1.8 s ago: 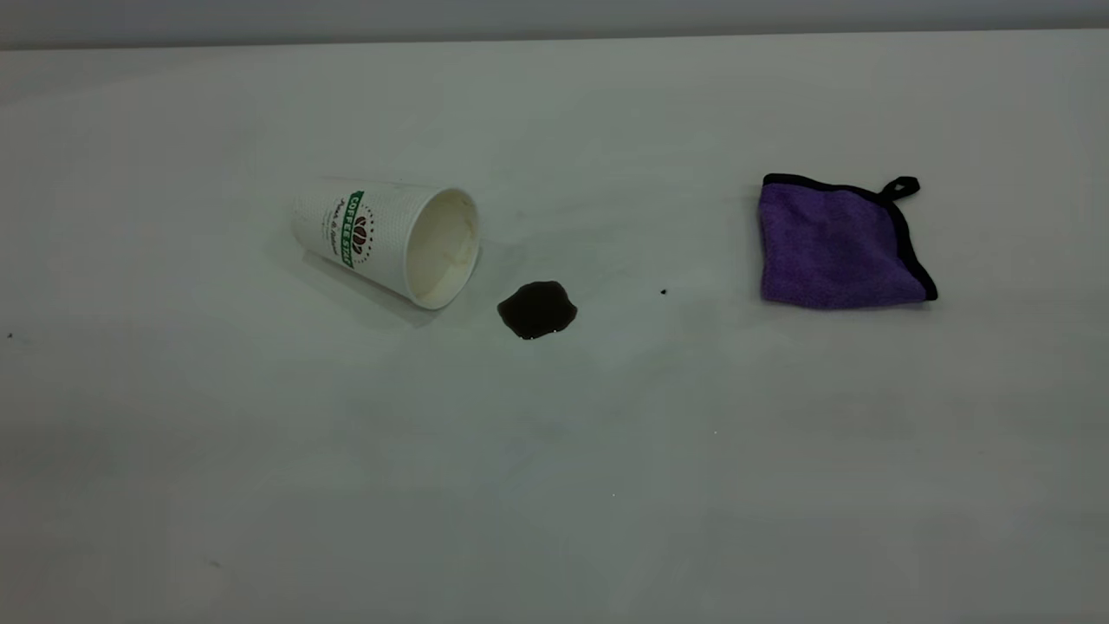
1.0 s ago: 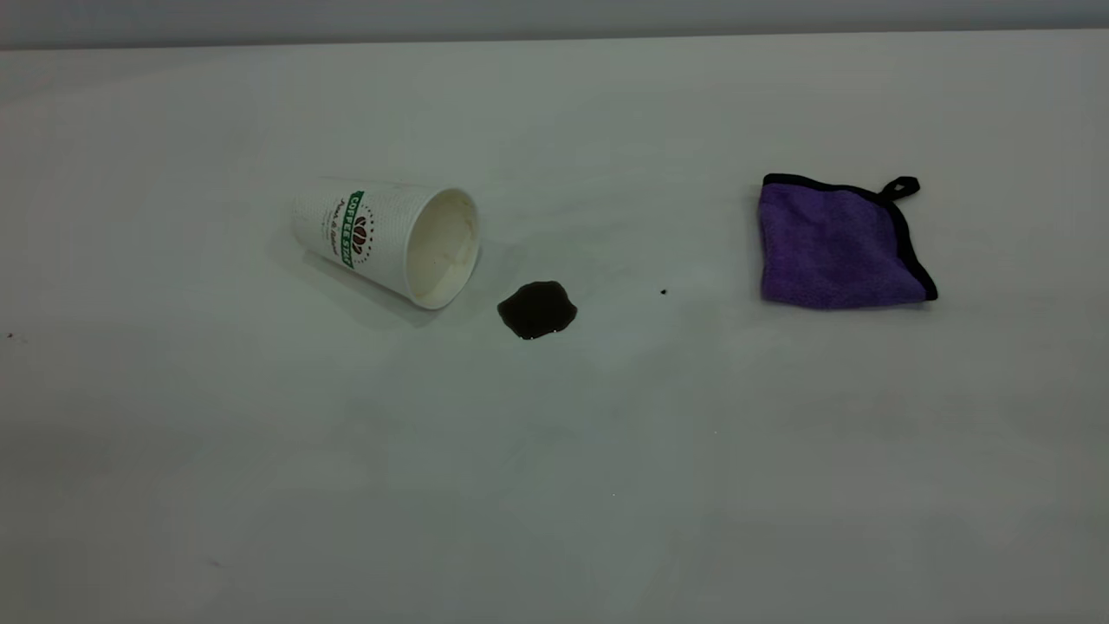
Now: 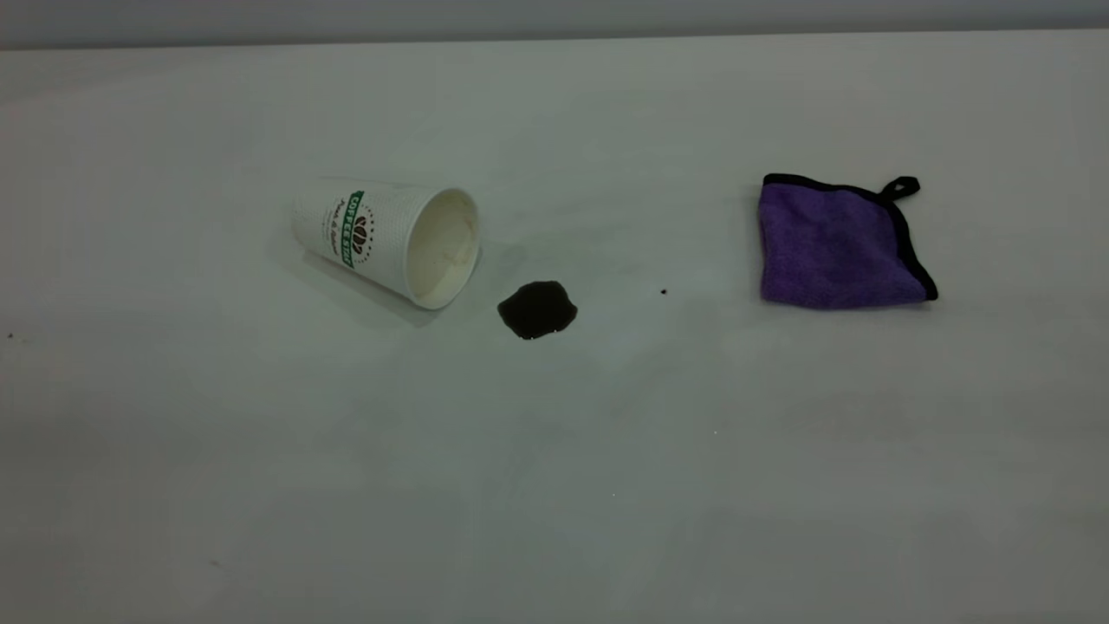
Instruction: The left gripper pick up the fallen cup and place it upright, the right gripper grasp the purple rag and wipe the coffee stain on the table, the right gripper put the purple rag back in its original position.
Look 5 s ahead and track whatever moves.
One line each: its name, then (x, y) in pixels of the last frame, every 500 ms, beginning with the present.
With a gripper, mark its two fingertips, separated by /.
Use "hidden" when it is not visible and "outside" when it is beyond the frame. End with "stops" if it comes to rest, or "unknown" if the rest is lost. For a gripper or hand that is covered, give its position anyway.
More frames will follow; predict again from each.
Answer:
white paper cup: (390, 239) (390, 239) (390, 239) (390, 239) (390, 239) (371, 234) (352, 194) (374, 109) (406, 84) (426, 133) (418, 135)
robot's left gripper: outside outside outside (331, 28)/(430, 103) (402, 146)/(470, 216) (355, 158)/(418, 220) (323, 146)/(326, 150) outside (355, 61)/(356, 61) (378, 129)/(396, 127) outside

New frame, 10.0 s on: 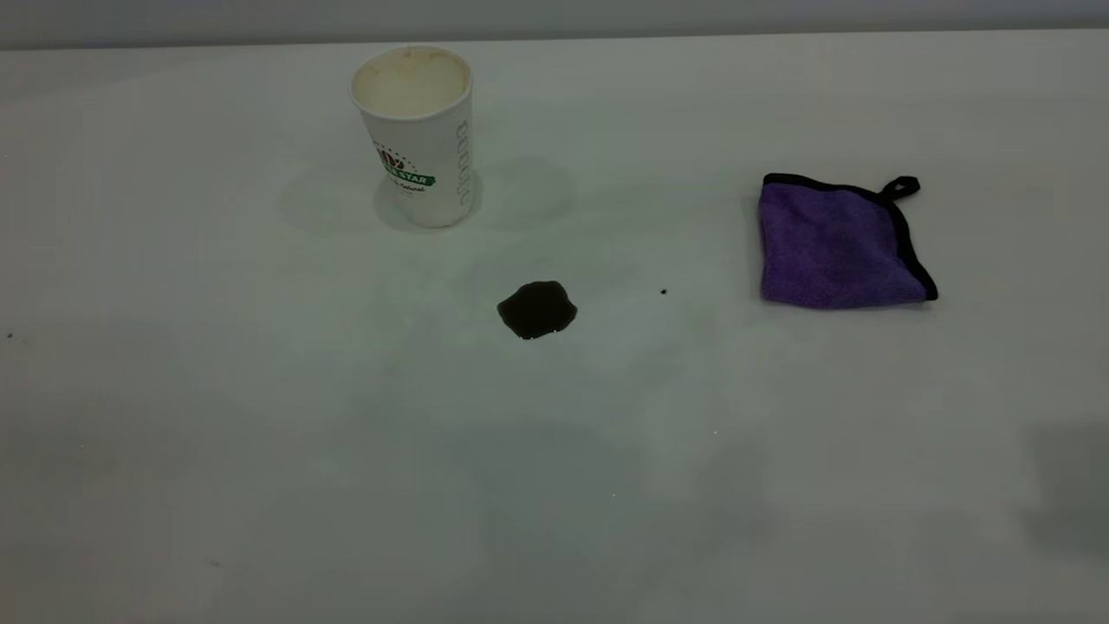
purple rag: (842, 244) (842, 244) (842, 244) (840, 243) (743, 239) (560, 270) (494, 335) (646, 269) (816, 234) (896, 220) (896, 220)
robot's right gripper: outside (1036, 63)/outside (876, 201)/(960, 187) (829, 246)/(891, 231) (779, 246)/(784, 244) (578, 228)/(583, 225) (490, 315)/(495, 312) (655, 260)/(661, 258) (881, 217)/(889, 216) (910, 101)/(979, 85) outside

